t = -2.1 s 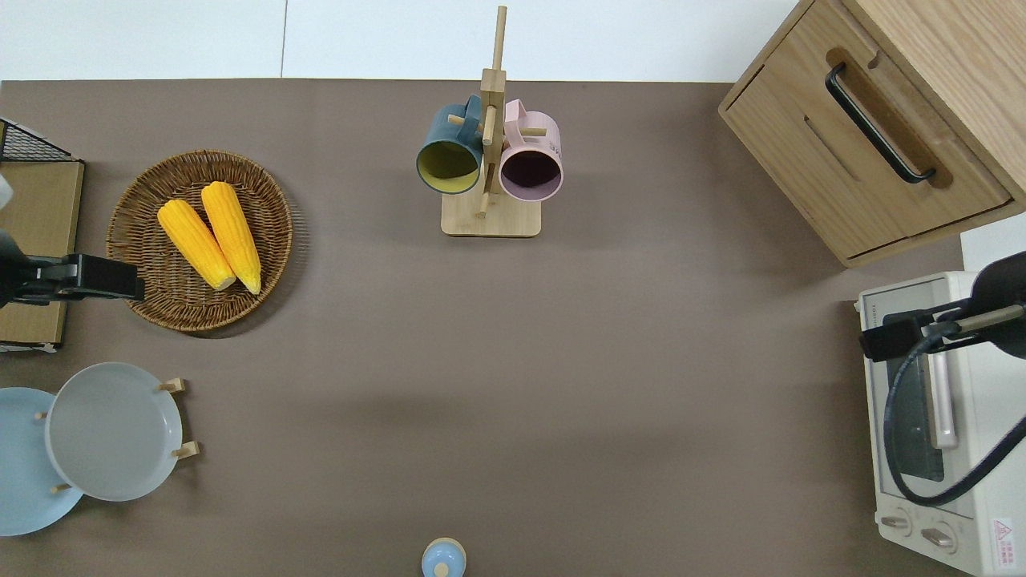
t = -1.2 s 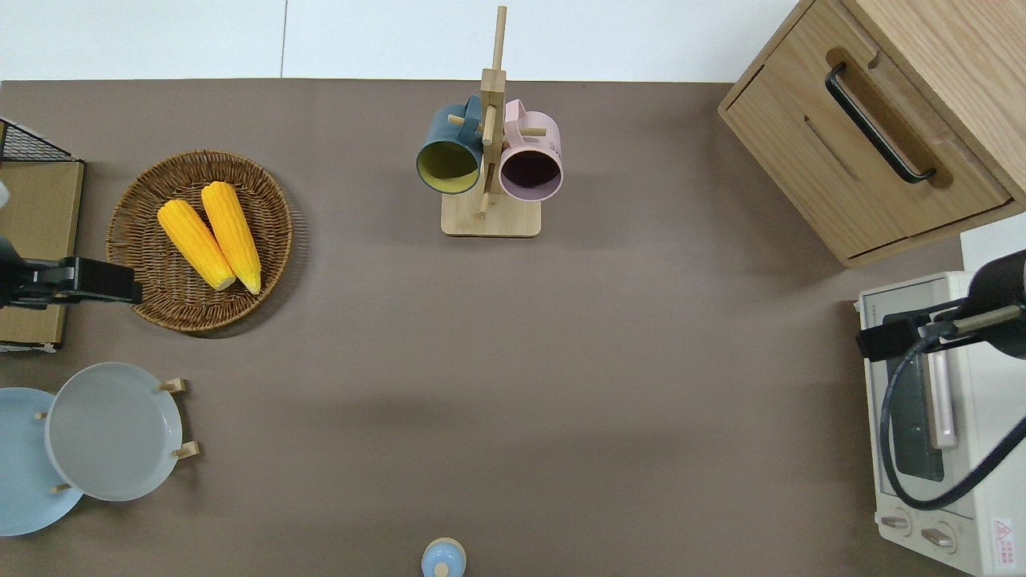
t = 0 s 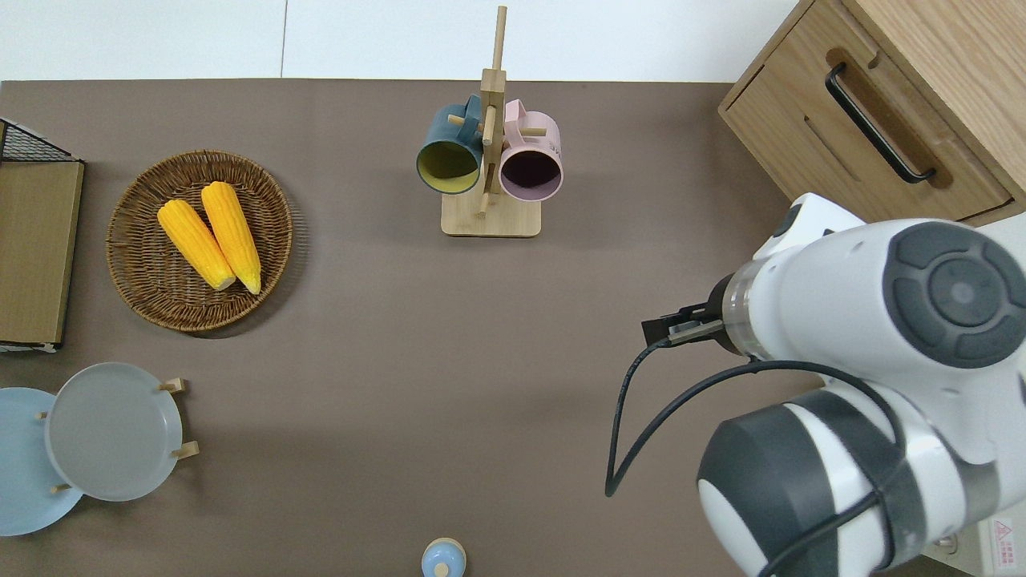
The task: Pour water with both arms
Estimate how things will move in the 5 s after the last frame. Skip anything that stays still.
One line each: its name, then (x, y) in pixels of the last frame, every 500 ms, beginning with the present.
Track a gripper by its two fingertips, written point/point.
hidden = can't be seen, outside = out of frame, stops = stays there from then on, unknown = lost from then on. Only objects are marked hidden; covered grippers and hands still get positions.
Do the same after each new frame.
pink mug: (531, 155) (531, 155) (531, 155) (531, 155) (531, 155) (531, 155) (533, 152) (534, 150) (535, 148) (540, 145) (548, 141)
right gripper: (729, 327)/(718, 288) (671, 304)/(658, 270) (627, 274)/(609, 245) (600, 236)/(580, 214) (577, 201)/(556, 186) (566, 182)/(543, 173) (561, 174)/(542, 171) (558, 169)/(543, 169) (558, 166)/(546, 167) (562, 162)/(551, 164) (569, 157)/(558, 160)

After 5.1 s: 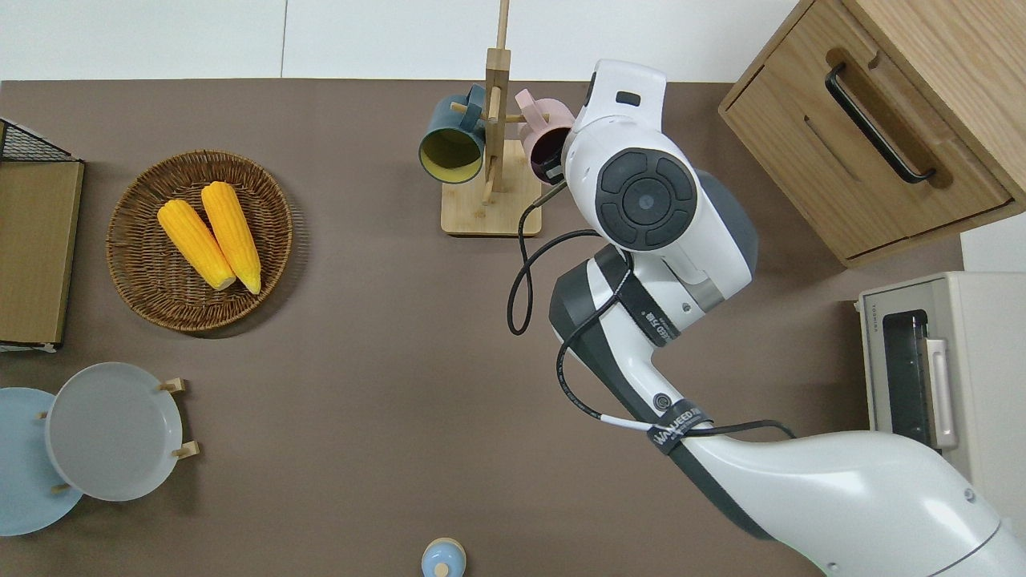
pink mug: (550, 139) (565, 128) (583, 117) (618, 102) (646, 120) (663, 230) (571, 302) (475, 366) (418, 351) (380, 351) (363, 363)
clear water bottle: hidden hidden hidden hidden hidden hidden hidden (7, 268) (66, 301) (130, 331) (175, 346)
left gripper: outside outside outside outside outside outside outside outside (54, 317)/(68, 280) (121, 347)/(135, 310) (167, 362)/(181, 326)
right gripper: (571, 155)/(559, 159) (588, 143)/(577, 148) (608, 131)/(597, 136) (648, 115)/(636, 119) (677, 133)/(665, 138) (693, 238)/(682, 243) (600, 309)/(589, 311) (503, 371)/(491, 370) (445, 356)/(434, 353) (407, 359)/(396, 355) (388, 373)/(377, 369)

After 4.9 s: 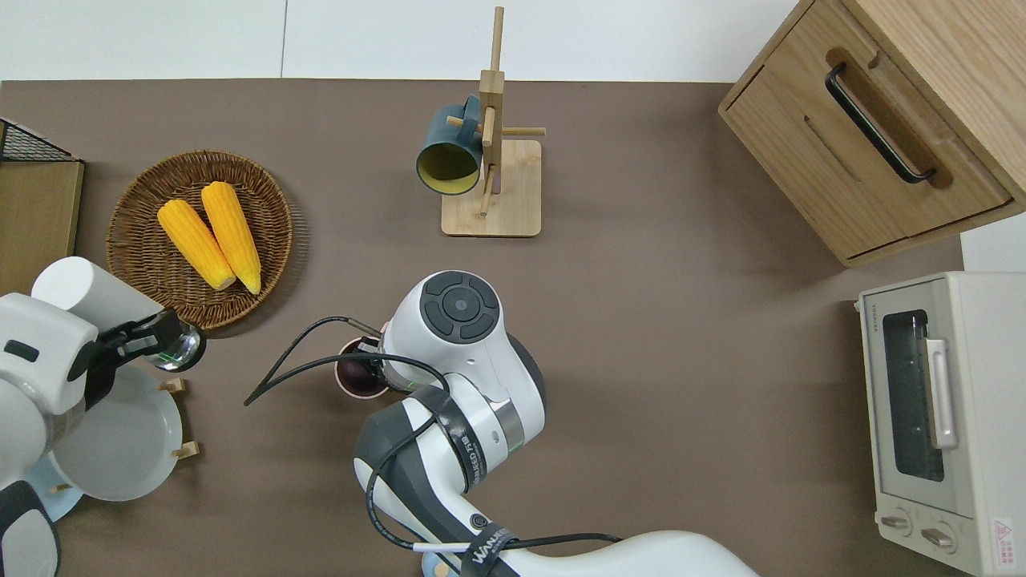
clear water bottle: (173, 345) (186, 352) (205, 360) (239, 382) (273, 411) (308, 440) (331, 456) (339, 457) (339, 457) (335, 454) (331, 449)
left gripper: (165, 361)/(180, 325) (180, 368)/(192, 331) (200, 377)/(211, 339) (235, 397)/(246, 361) (272, 426)/(282, 389) (308, 455)/(318, 418) (332, 469)/(343, 433) (338, 467)/(350, 433) (333, 460)/(353, 434) (324, 450)/(353, 433) (314, 439)/(351, 431)
right gripper: (390, 375)/(378, 370) (383, 367)/(369, 359) (420, 352)/(398, 329) (528, 321)/(502, 283) (678, 305)/(657, 267) (828, 288)/(813, 251) (960, 288)/(951, 252) outside (1016, 313)/(1013, 279) (1006, 312)/(1003, 278) (993, 311)/(989, 277)

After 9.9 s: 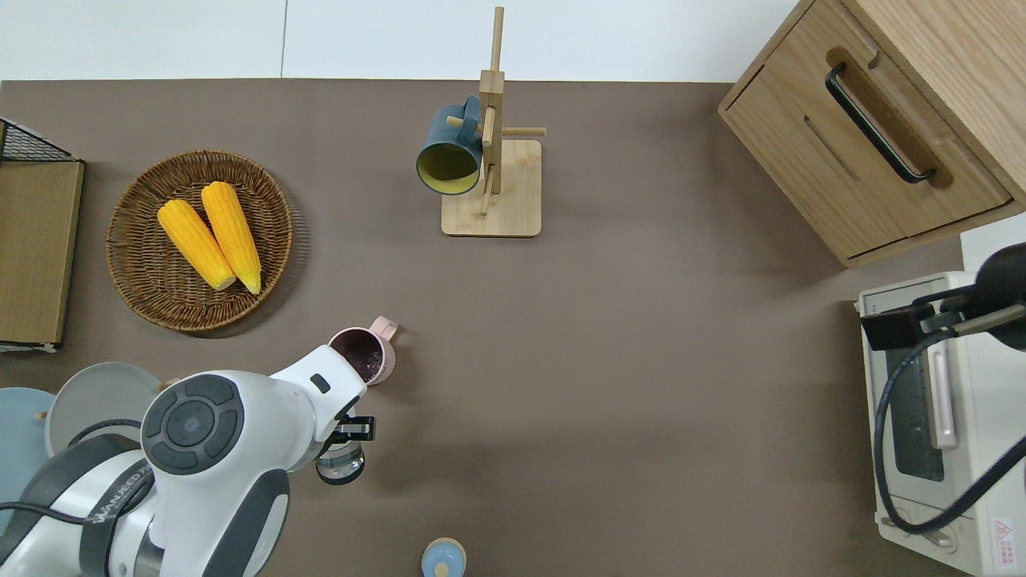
clear water bottle: (338, 455) (335, 451) (293, 418) (229, 367) (139, 309) (47, 271) hidden hidden hidden hidden hidden
left gripper: (325, 454)/(356, 436) (323, 450)/(353, 432) (281, 420)/(311, 399) (219, 378)/(243, 348) (128, 323)/(148, 288) (32, 287)/(50, 249) outside outside outside outside outside

